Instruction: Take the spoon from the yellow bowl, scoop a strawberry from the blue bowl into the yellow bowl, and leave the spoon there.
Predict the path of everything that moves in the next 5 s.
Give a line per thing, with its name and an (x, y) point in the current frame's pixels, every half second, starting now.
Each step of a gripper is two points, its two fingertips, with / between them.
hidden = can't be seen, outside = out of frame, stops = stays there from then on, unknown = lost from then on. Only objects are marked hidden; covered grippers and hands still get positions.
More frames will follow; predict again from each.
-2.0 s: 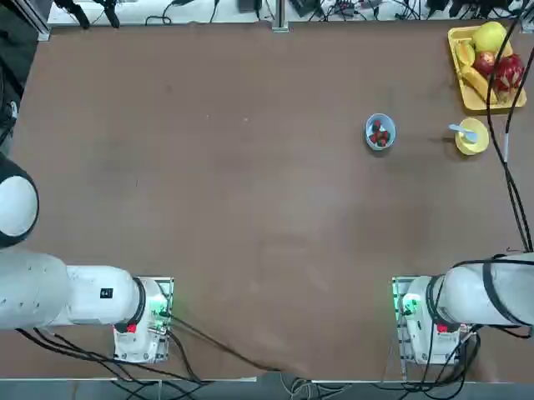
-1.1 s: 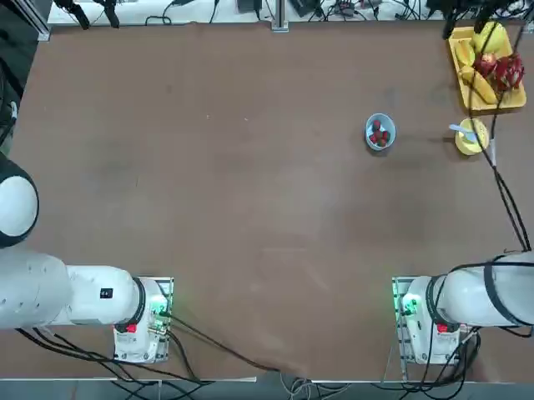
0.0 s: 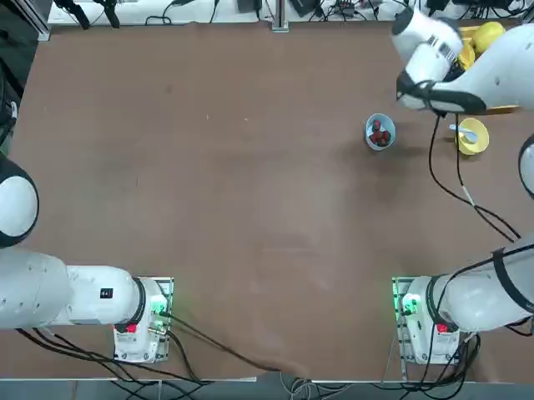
right gripper: (442, 116)/(461, 97) (446, 132)/(458, 109) (447, 138)/(457, 114) (448, 138)/(456, 115) (449, 138)/(456, 117) (450, 138)/(456, 119) (450, 137)/(455, 121) (451, 135)/(454, 122) (451, 132)/(453, 125) stops

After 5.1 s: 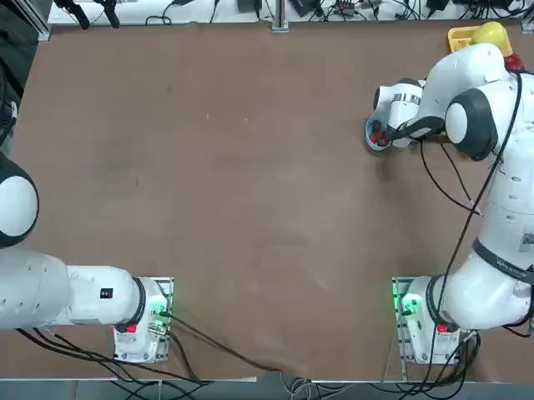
light blue spoon: hidden hidden hidden hidden hidden hidden (395, 94) (386, 105) (381, 113) (379, 116) (378, 117)
right gripper: (451, 130)/(453, 126) (451, 126)/(453, 122) (451, 121)/(452, 117) (446, 110)/(448, 107) (433, 98)/(436, 95) (415, 89)/(420, 87) (397, 81)/(404, 80) (393, 94)/(400, 94) (389, 103)/(396, 104) (388, 107)/(395, 109) (387, 108)/(394, 110)

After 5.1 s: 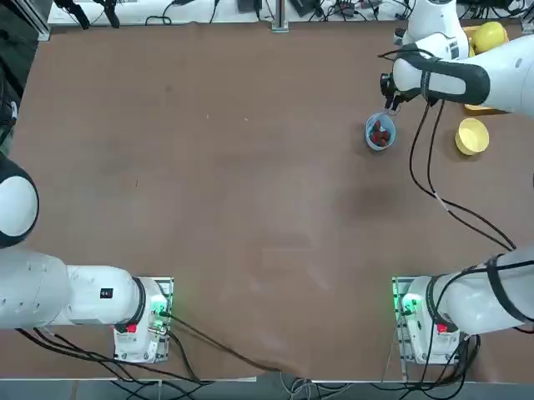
right gripper: (387, 108)/(394, 110) (385, 108)/(392, 110) (383, 112)/(390, 114) (381, 116)/(388, 118) (382, 119)/(388, 119) (380, 119)/(386, 119) (375, 120)/(380, 118) (372, 122)/(376, 120) (370, 126)/(373, 123) (368, 129)/(371, 125) (368, 131)/(370, 127)

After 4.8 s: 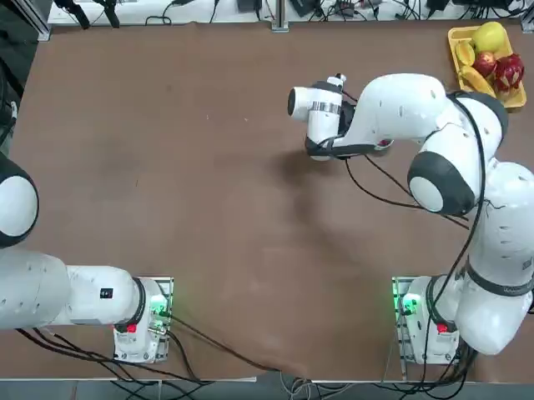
light blue spoon: hidden hidden hidden hidden hidden hidden hidden (387, 110) (403, 97) (429, 89) hidden
red strawberry: hidden hidden hidden hidden hidden hidden hidden (397, 108) (415, 95) (441, 88) hidden
right gripper: (368, 130)/(370, 126) (367, 132)/(369, 127) (366, 133)/(367, 129) (366, 133)/(366, 129) (367, 132)/(367, 128) (368, 127)/(368, 123) (372, 119)/(372, 115) (377, 110)/(376, 105) (393, 95)/(393, 90) (419, 86)/(420, 81) (440, 87)/(441, 83)

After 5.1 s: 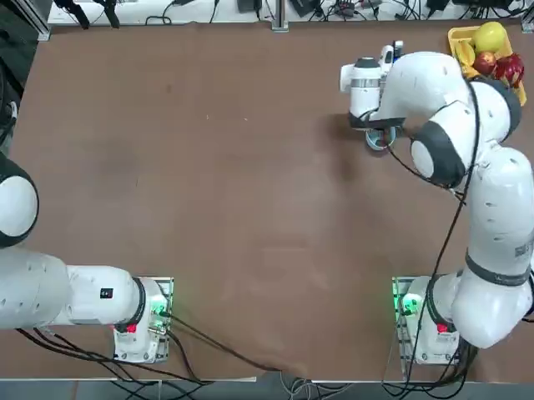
right gripper: (446, 88)/(446, 83) (453, 98)/(454, 94) (455, 105)/(456, 101) (455, 108)/(456, 104) (454, 110)/(456, 106) (454, 113)/(456, 109) (454, 115)/(457, 111) (454, 115)/(457, 112) (454, 117)/(457, 113) (453, 120)/(456, 117) (452, 124)/(456, 120)

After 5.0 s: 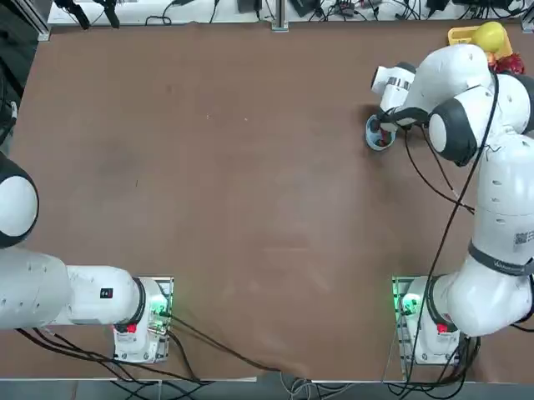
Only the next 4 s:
right gripper: (452, 124)/(456, 120) (448, 130)/(459, 115) (444, 127)/(461, 107) (439, 108)/(459, 90) (440, 80)/(465, 67) (442, 57)/(471, 46) (446, 35)/(477, 28) (448, 25)/(479, 23) (447, 30)/(478, 28)

